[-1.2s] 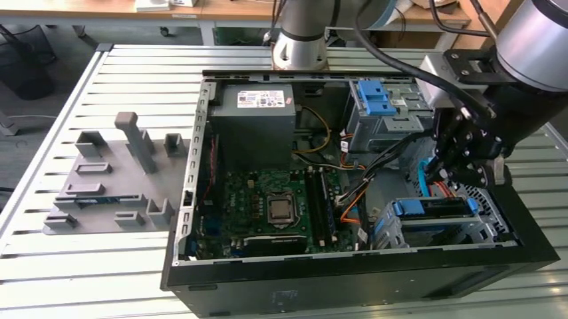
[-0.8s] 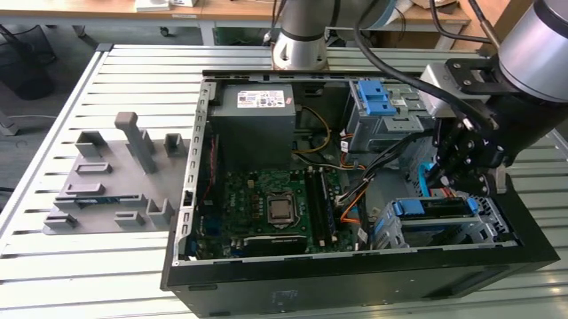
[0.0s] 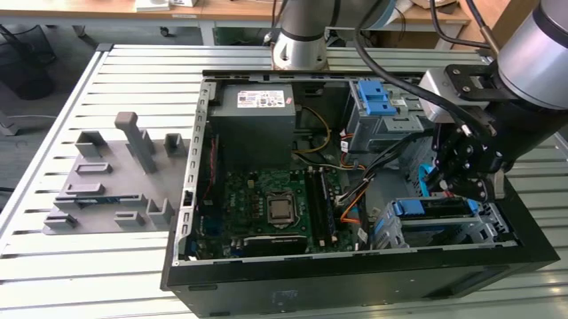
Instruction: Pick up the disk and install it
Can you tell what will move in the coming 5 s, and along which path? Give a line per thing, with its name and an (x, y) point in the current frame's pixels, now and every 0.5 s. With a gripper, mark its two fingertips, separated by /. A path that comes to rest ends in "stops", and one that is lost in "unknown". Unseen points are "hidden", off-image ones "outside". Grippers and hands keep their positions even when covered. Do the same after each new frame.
gripper: (433, 184)/(434, 188) (434, 189)/(435, 192) (435, 193)/(437, 198) stops

